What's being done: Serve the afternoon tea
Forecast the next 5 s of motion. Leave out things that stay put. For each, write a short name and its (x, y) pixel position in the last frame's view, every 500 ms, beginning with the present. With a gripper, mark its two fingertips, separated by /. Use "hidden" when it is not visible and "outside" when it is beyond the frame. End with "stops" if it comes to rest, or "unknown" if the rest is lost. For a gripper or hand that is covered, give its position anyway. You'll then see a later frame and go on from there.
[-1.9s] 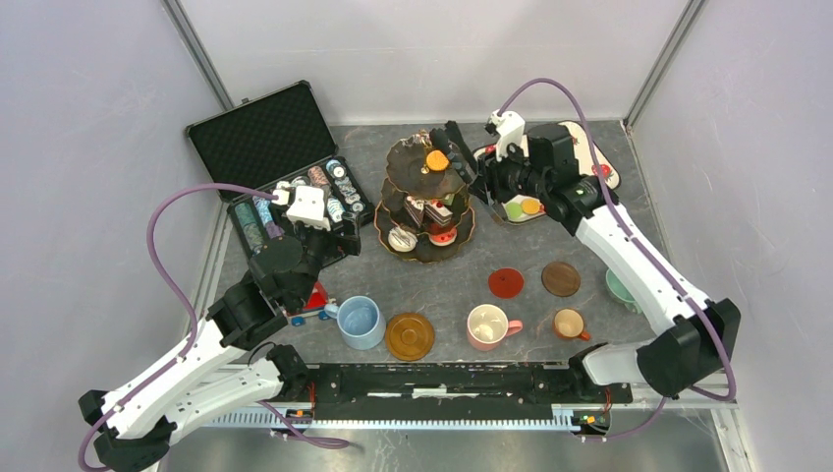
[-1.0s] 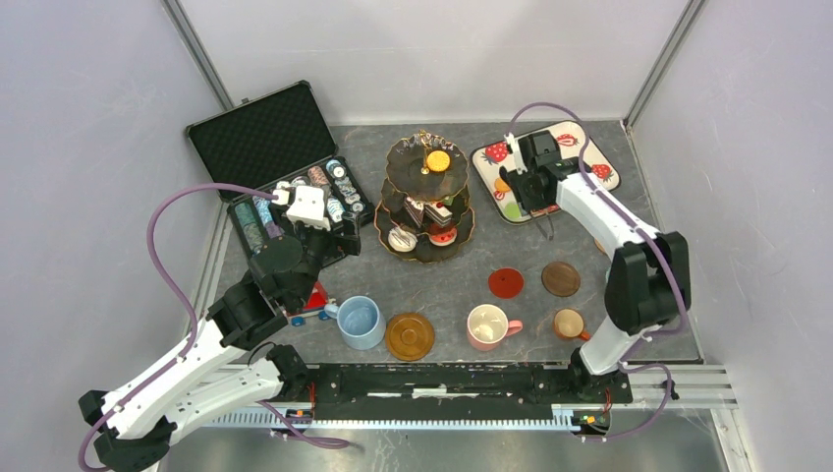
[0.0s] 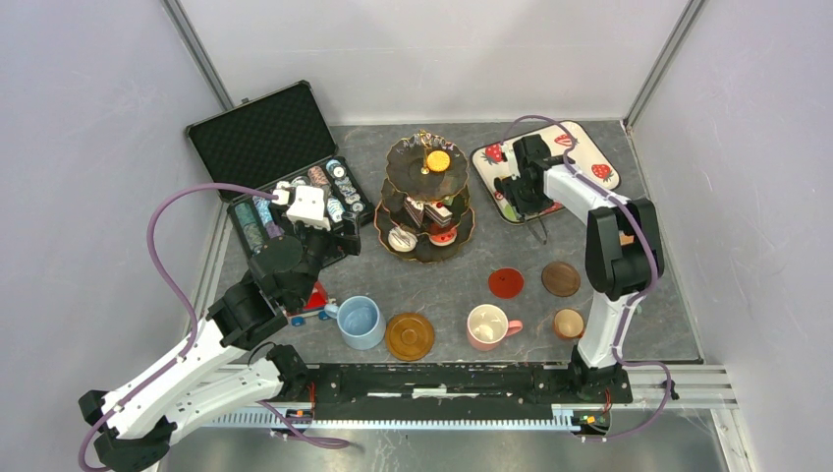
black-tipped tongs: (523, 211) (520, 192) (517, 173) (496, 157) (475, 159) (456, 162) (457, 164) (466, 156) (508, 192) (552, 230) (546, 236)
orange round biscuit: hidden hidden hidden (470, 112) (441, 119) (414, 127) (414, 143) (416, 150) stops
robot's right gripper: (522, 217)/(537, 211) (521, 212)/(533, 207) (534, 192)/(546, 188) (497, 173)/(506, 167) (464, 170)/(473, 163) (457, 175)/(465, 167) (456, 178)/(468, 168) (466, 170)/(479, 159) (549, 167)/(567, 163) (557, 237)/(573, 230) (547, 244)/(562, 238)

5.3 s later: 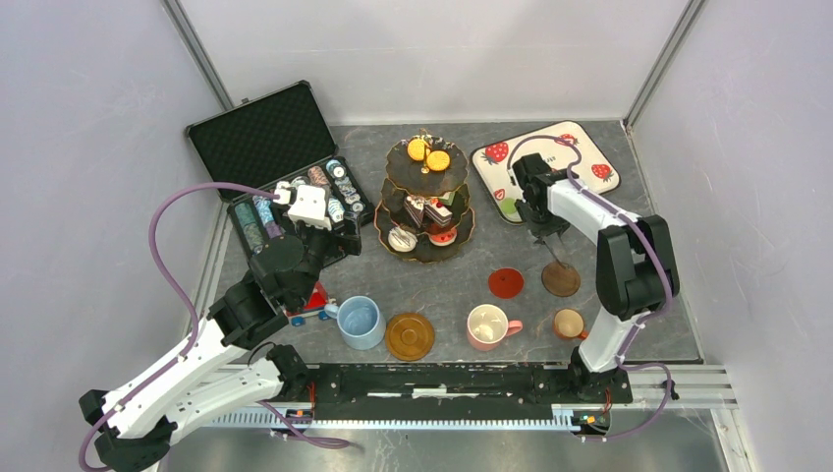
black-tipped tongs: (541, 235) (543, 232) (543, 222) (539, 214) (545, 225) (546, 229) (547, 224) (543, 200) (489, 204) (456, 216) (441, 209)
orange round biscuit: hidden hidden hidden hidden hidden hidden hidden (530, 158) (461, 165) (420, 182) (407, 170)
robot's right gripper: (544, 241)/(558, 234) (542, 240)/(556, 235) (543, 224)/(554, 221) (539, 220)/(552, 217) (543, 234)/(559, 230) (544, 239)/(560, 235) (547, 233)/(559, 229) (540, 211)/(551, 208) (495, 217)/(503, 210) (460, 238)/(467, 230) (443, 223)/(451, 215)

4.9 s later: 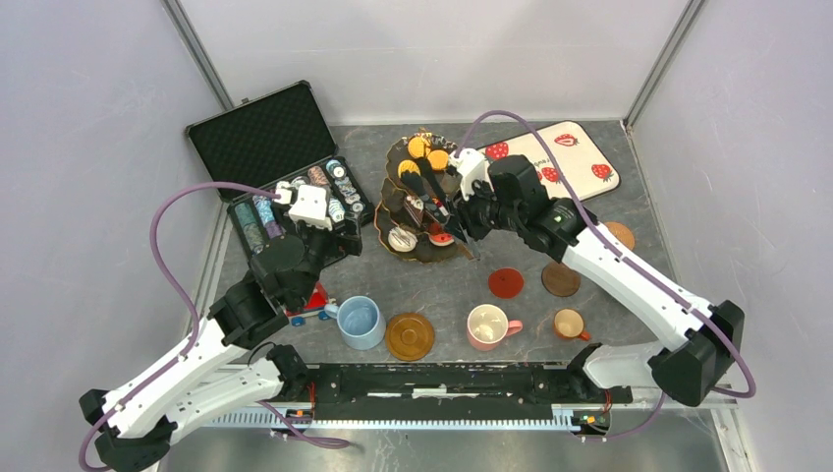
black-tipped tongs: (442, 209) (439, 209) (453, 200) (543, 179) (534, 223) (523, 221) (526, 225) (528, 227) (530, 223) (537, 217) (525, 186)
orange round biscuit: (409, 169) (404, 172) (412, 189) stops
green round biscuit: hidden hidden hidden (508, 203) (508, 203) (508, 203) hidden hidden hidden hidden (509, 136)
robot's right gripper: (445, 227)/(453, 218) (441, 225)/(453, 213) (454, 218)/(467, 206) (544, 196)/(563, 191) (530, 238)/(548, 232) (521, 229)/(537, 223) (525, 236)/(540, 230) (529, 237)/(544, 231) (527, 231)/(539, 226) (534, 225)/(545, 221) (532, 204)/(543, 201)

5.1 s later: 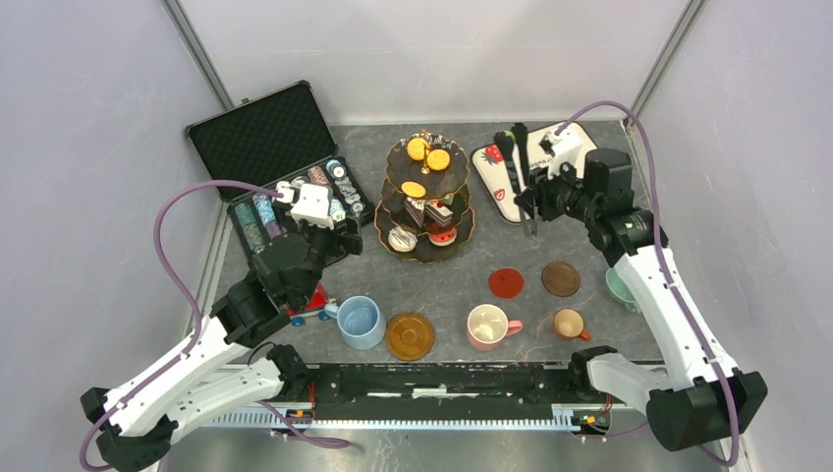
black-tipped tongs: (521, 176) (469, 202) (472, 203) (484, 183) (524, 174) (525, 184) (519, 184) (520, 191) stops
green round biscuit: (509, 136) (447, 169) (441, 179) stops
robot's left gripper: (314, 204)/(359, 211) (313, 204)/(358, 211) (313, 204)/(358, 211) (313, 203)/(358, 211) (313, 203)/(358, 211) (311, 203)/(356, 210) (312, 203)/(357, 210) (313, 203)/(358, 210) (312, 203)/(357, 210) (311, 203)/(356, 210) (297, 189)/(344, 195)
robot's right gripper: (516, 198)/(526, 193) (473, 222)/(481, 214) (469, 223)/(480, 212) (475, 214)/(487, 202) (540, 184)/(556, 180) (520, 192)/(537, 190) (519, 195)/(538, 191) (517, 203)/(542, 198) (532, 209)/(566, 204) (507, 272)/(535, 268) (505, 293)/(529, 292)

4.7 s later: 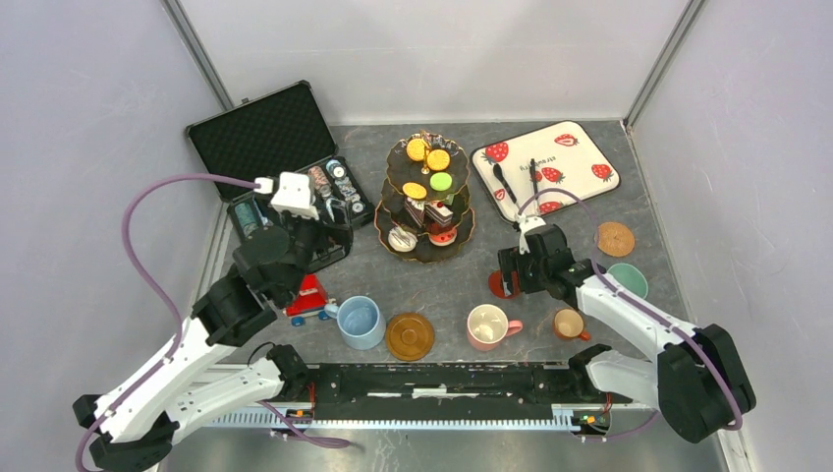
red round coaster: (506, 283) (498, 276) (491, 270) hidden hidden hidden (509, 261) stops
small orange cup: (569, 325) (569, 325) (569, 325) (569, 325) (569, 325) (569, 325) (569, 325) (569, 325) (563, 320) (541, 286) (515, 257)
robot's right gripper: (502, 284)/(530, 278) (491, 294)/(511, 293) (478, 284)/(495, 285) (466, 294)/(484, 289) (460, 281)/(478, 278) (470, 261)/(489, 257) (507, 258)/(536, 253) (550, 304)/(578, 311) (551, 320)/(554, 321) (528, 277)/(530, 277) (505, 253)/(506, 253)

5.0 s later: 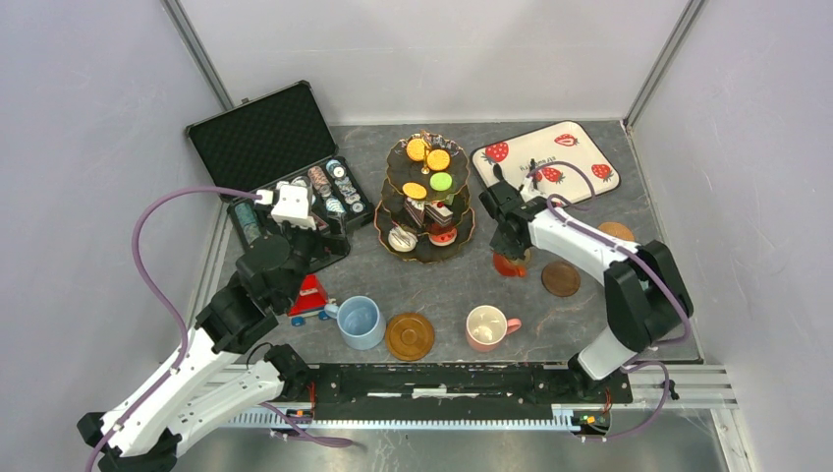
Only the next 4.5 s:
large brown wooden saucer: (410, 336) (410, 336) (410, 336) (410, 336) (410, 336) (413, 327) (415, 317) (417, 309) (410, 305) (402, 300)
robot's right gripper: (504, 253)/(505, 254) (501, 253)/(504, 254) (494, 247)/(512, 252) (483, 253)/(515, 242) (425, 307)/(443, 282) (414, 321)/(428, 299) (422, 301)/(437, 286) (408, 286)/(427, 268) (421, 313)/(430, 301) (404, 301)/(408, 296)

